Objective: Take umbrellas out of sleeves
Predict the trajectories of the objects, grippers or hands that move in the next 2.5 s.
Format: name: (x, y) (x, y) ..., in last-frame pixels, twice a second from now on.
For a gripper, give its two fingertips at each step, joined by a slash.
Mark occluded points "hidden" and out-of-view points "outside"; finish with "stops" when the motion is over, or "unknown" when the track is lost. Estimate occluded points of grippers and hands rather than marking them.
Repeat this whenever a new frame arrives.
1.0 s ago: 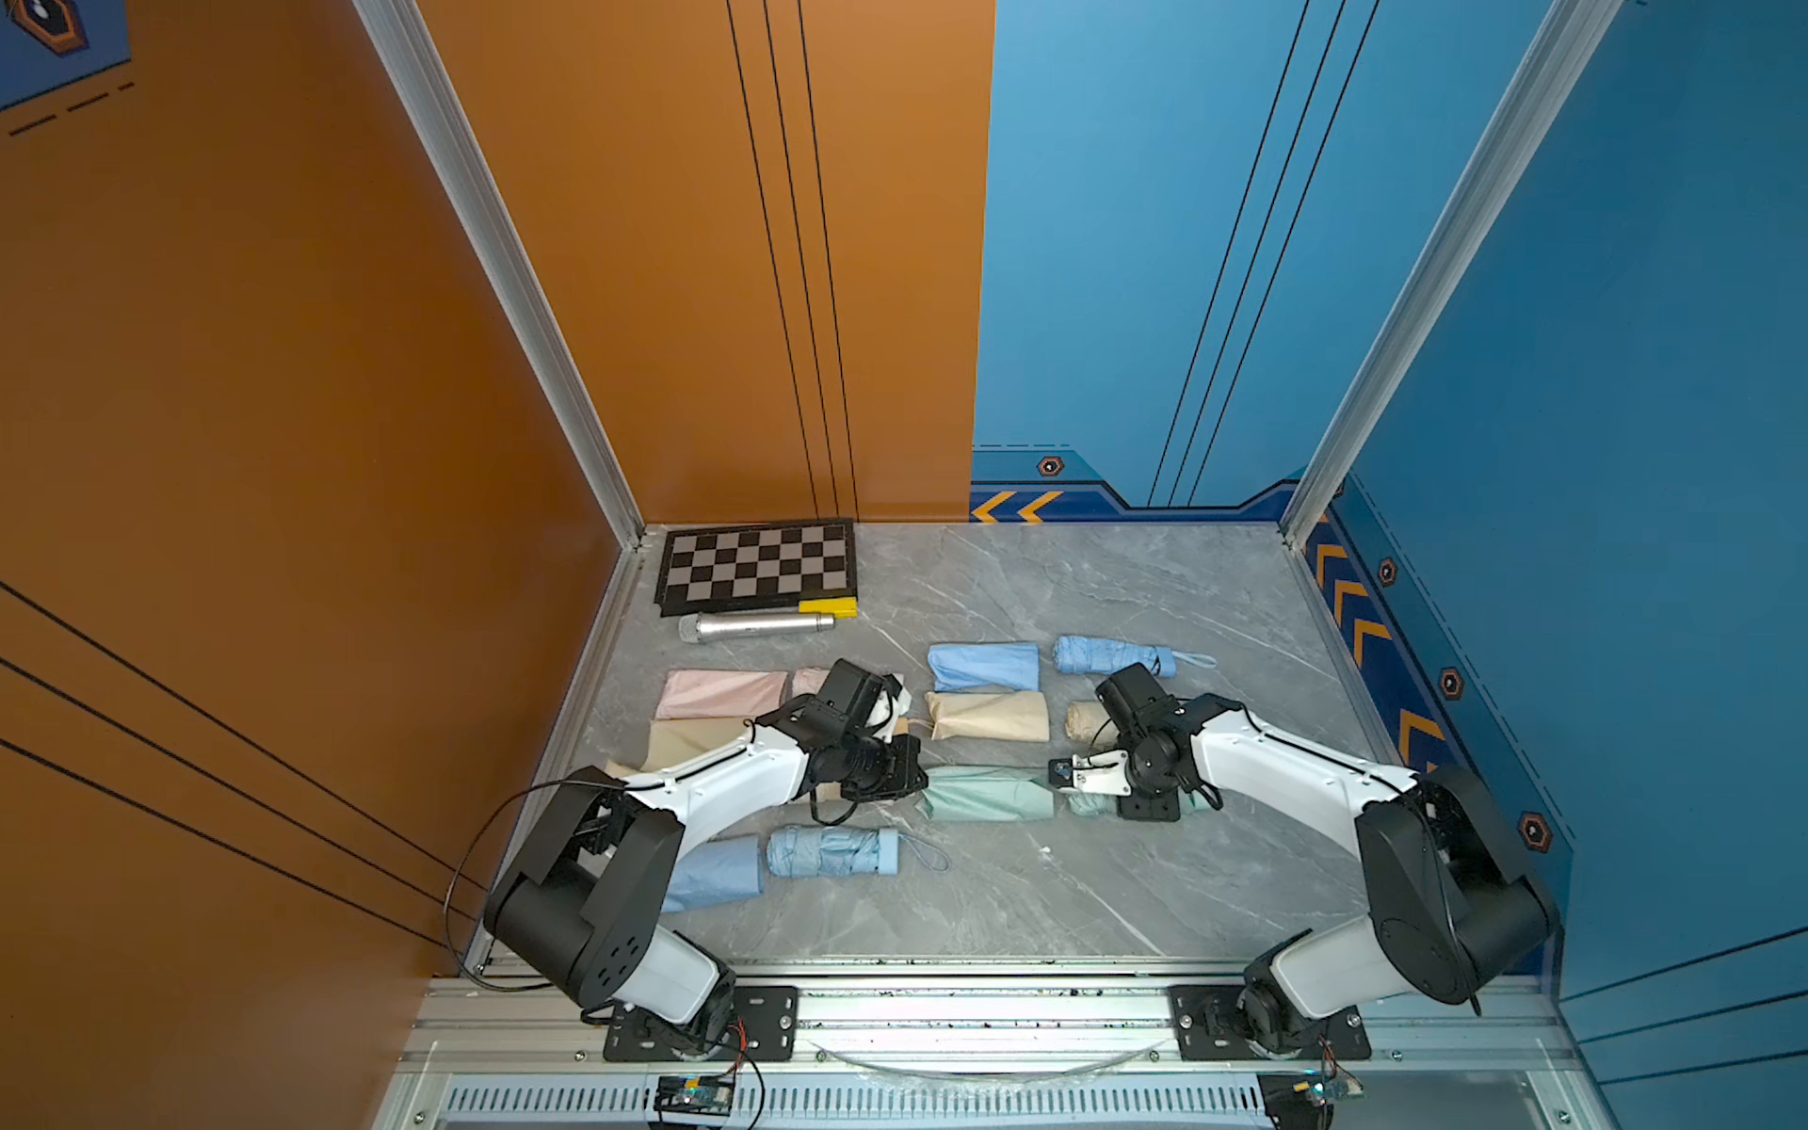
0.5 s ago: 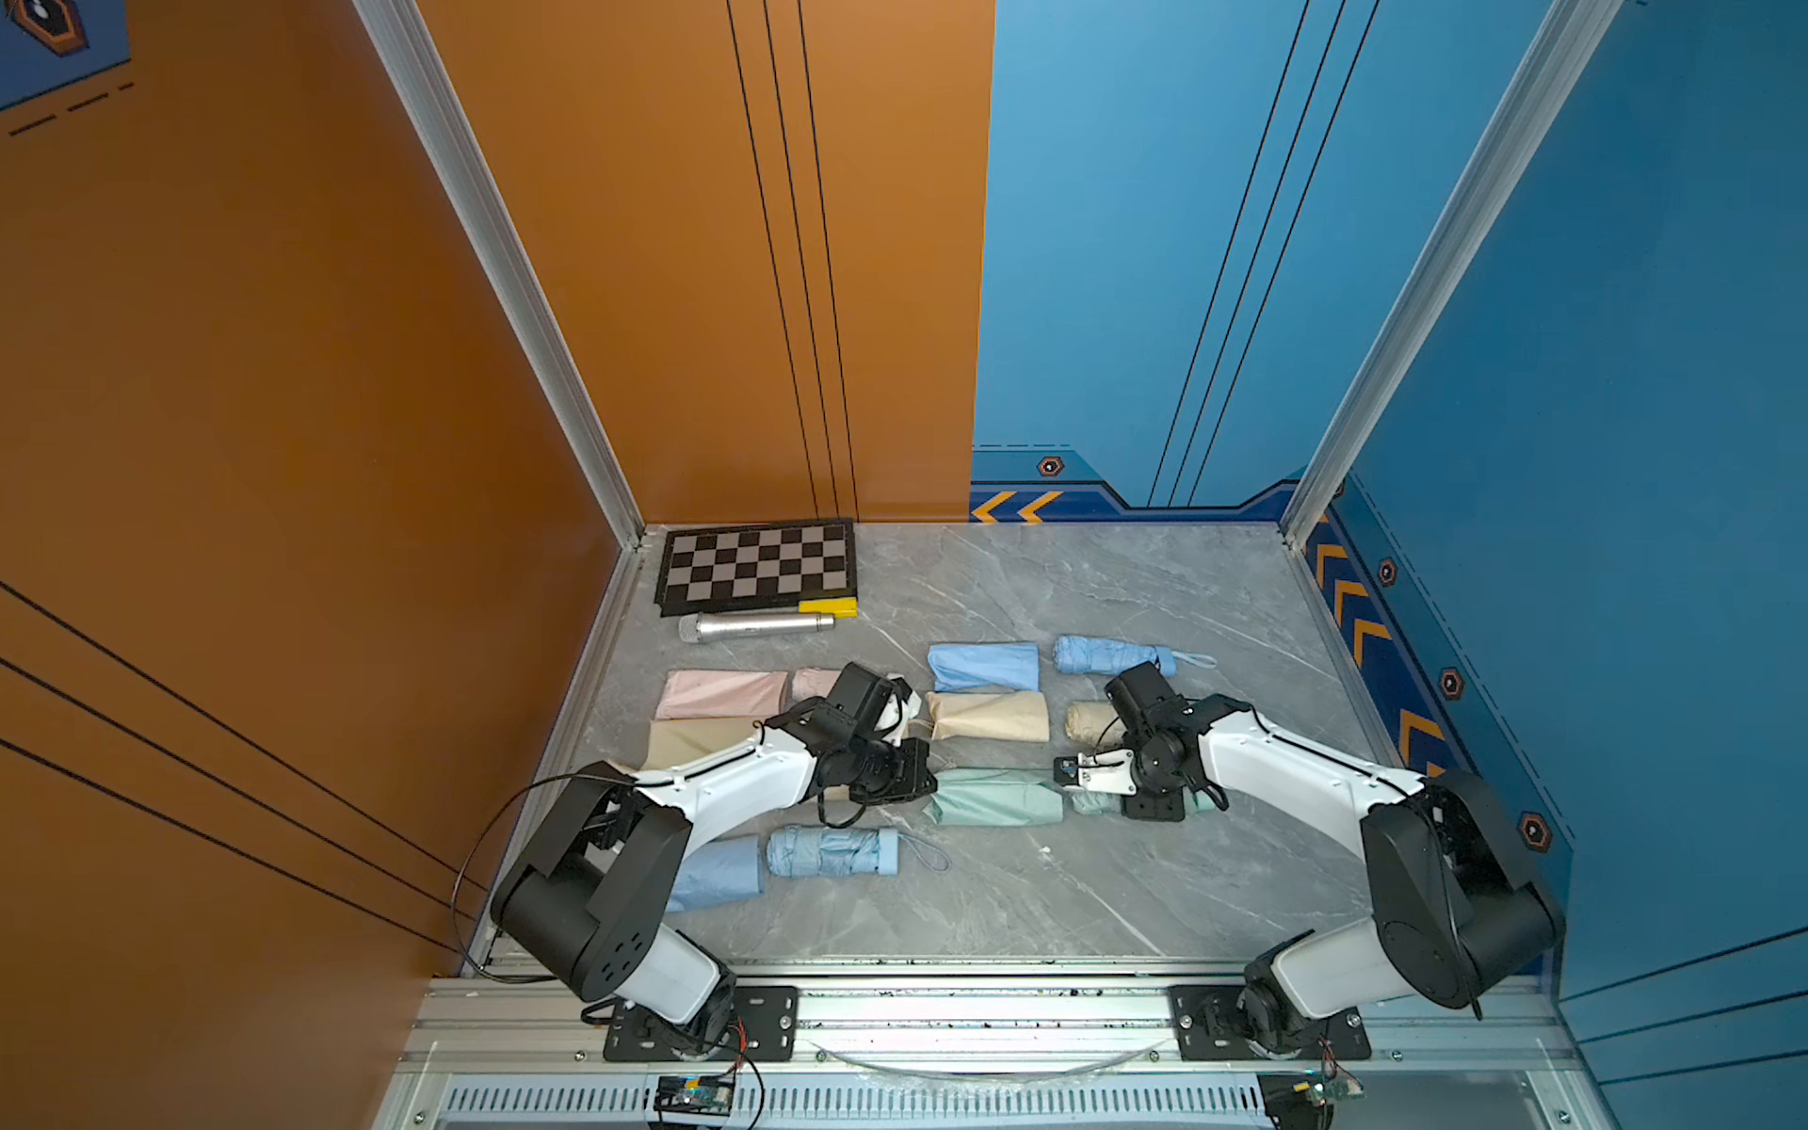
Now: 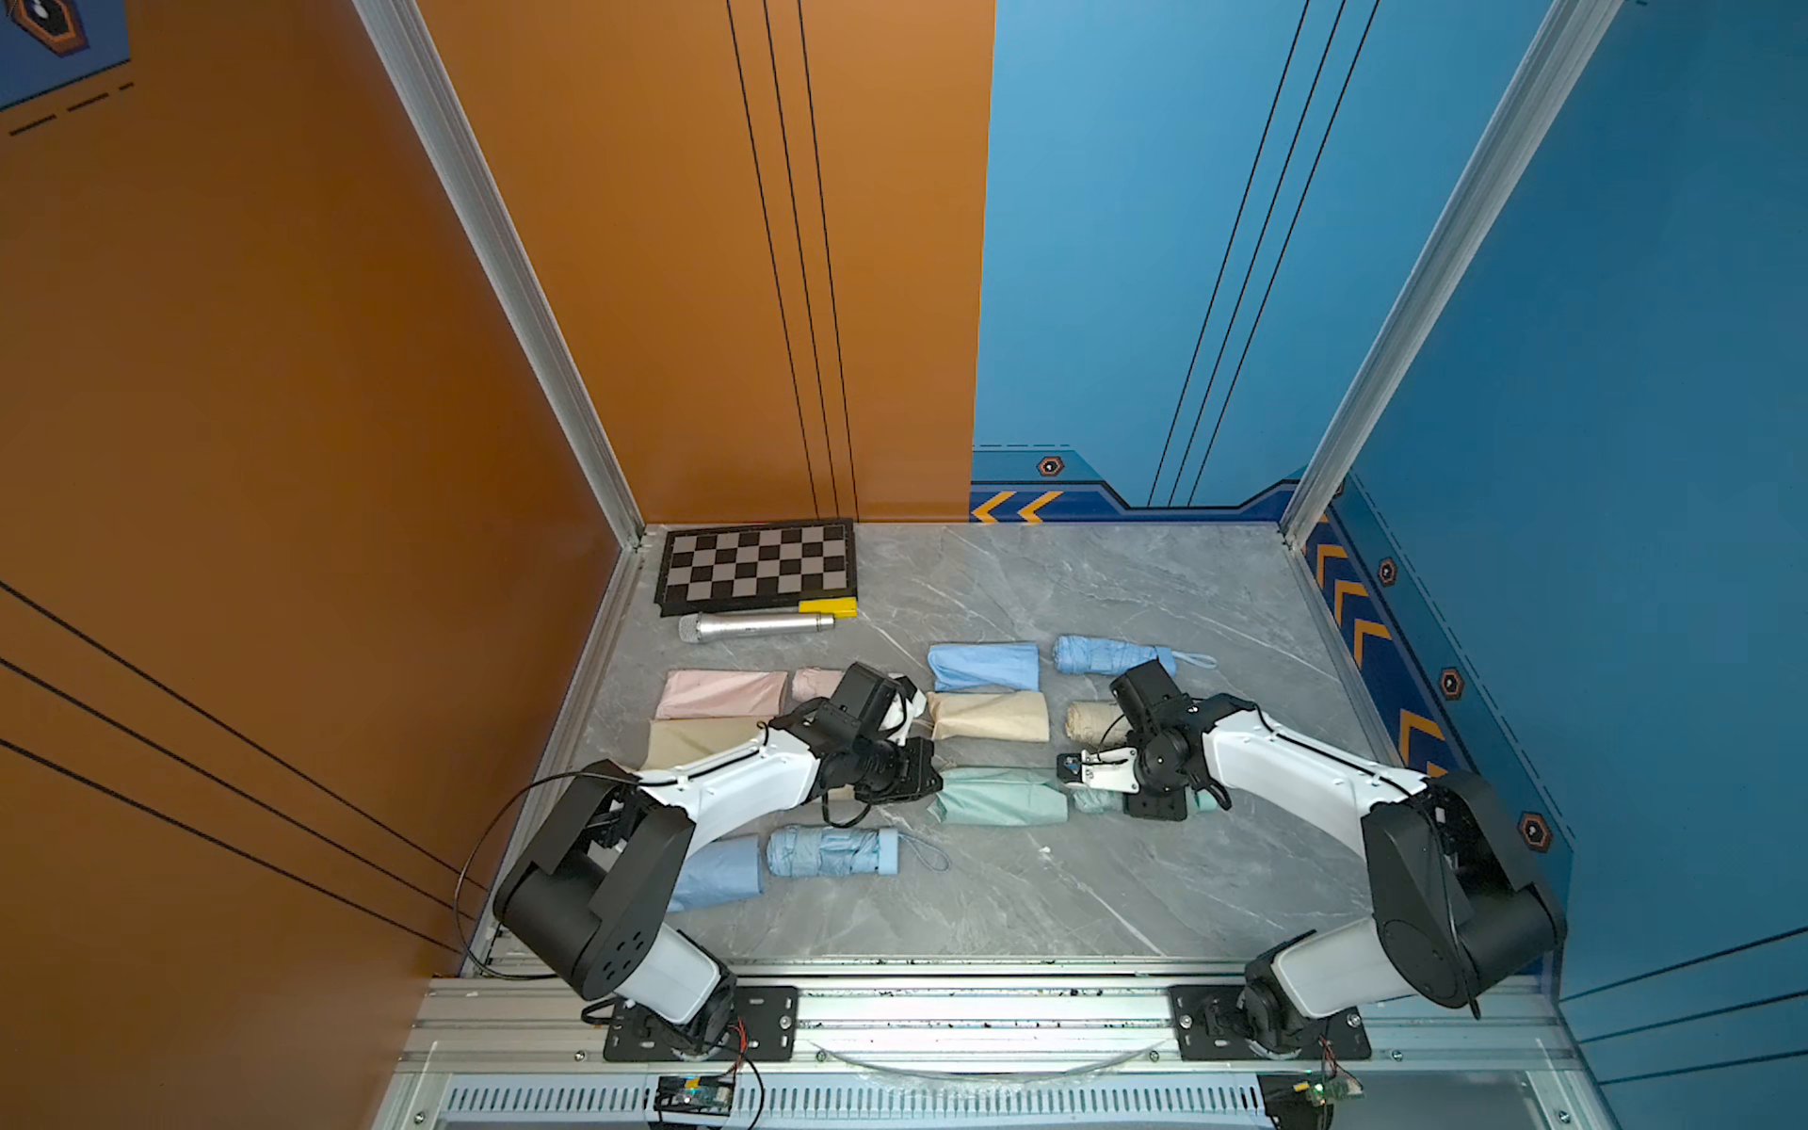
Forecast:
robot's left gripper: (942, 786)/(942, 786) (923, 778)/(956, 775) (855, 724)/(921, 727) (727, 691)/(805, 685) (696, 698)/(767, 689) (682, 687)/(751, 676)
robot's right gripper: (1135, 809)/(1134, 778) (1132, 820)/(1132, 748) (1095, 759)/(1125, 687) (1131, 685)/(1202, 666) (1164, 691)/(1235, 694) (1174, 670)/(1244, 677)

